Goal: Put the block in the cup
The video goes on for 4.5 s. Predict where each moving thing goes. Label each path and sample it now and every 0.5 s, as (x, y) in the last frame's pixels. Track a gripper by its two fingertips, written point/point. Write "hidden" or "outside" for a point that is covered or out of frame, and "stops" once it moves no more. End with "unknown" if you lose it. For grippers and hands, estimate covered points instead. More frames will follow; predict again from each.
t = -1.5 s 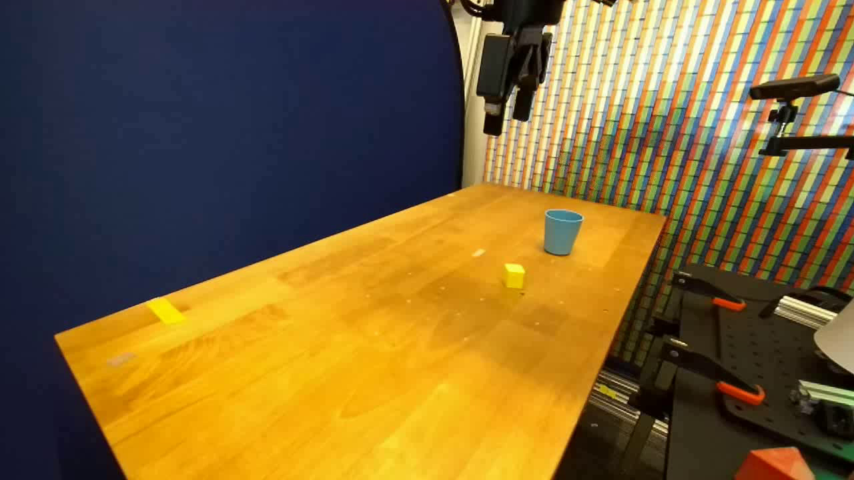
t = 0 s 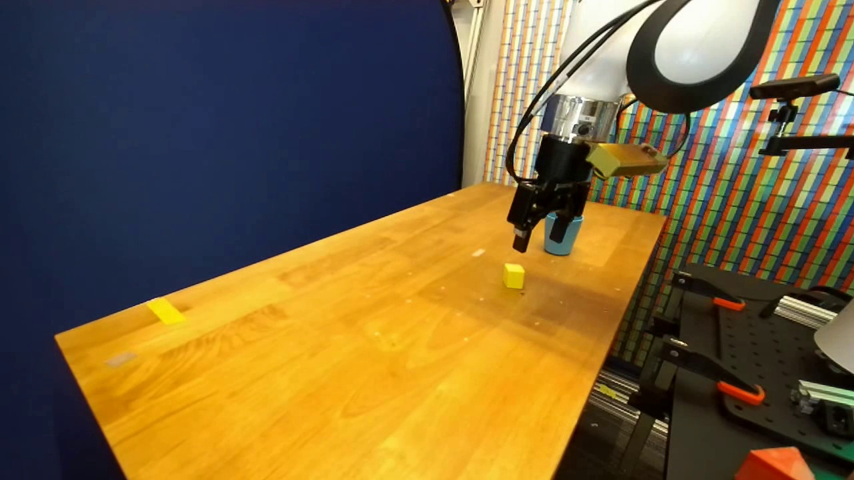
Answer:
yellow block: (514, 276) (514, 276) (514, 276) (526, 262) (538, 248) (551, 228) (565, 203) (576, 185) hidden hidden
gripper: (553, 242)/(520, 251) (545, 239)/(510, 244) (535, 266)/(497, 274) (519, 277)/(497, 282) (530, 274)/(514, 276) (559, 202)/(544, 200) (573, 175)/(557, 172) (580, 191)/(565, 188) (585, 196)/(554, 190) (579, 164)/(540, 159)

